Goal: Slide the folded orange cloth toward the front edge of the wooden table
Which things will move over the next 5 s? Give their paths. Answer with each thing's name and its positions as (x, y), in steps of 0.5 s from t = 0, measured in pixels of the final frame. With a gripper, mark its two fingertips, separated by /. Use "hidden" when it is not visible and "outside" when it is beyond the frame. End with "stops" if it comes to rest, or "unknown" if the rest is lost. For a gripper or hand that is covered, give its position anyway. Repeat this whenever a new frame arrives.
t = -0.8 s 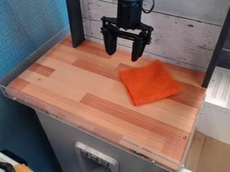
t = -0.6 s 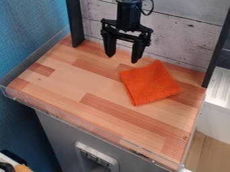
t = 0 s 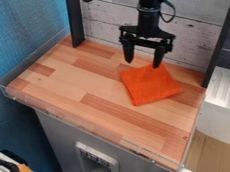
folded orange cloth: (149, 83) (149, 83) (149, 83) (149, 84) (148, 86) (140, 97) (127, 103) (121, 105) stops
black robot gripper: (129, 63)/(155, 68) (143, 67)/(161, 70) (148, 79)/(152, 80) (148, 86)/(152, 87) (147, 91)/(151, 92) (139, 102)/(143, 103) (122, 107)/(126, 108) (103, 91)/(116, 95) (86, 56)/(108, 63) (83, 43)/(105, 49) (80, 35)/(104, 41)

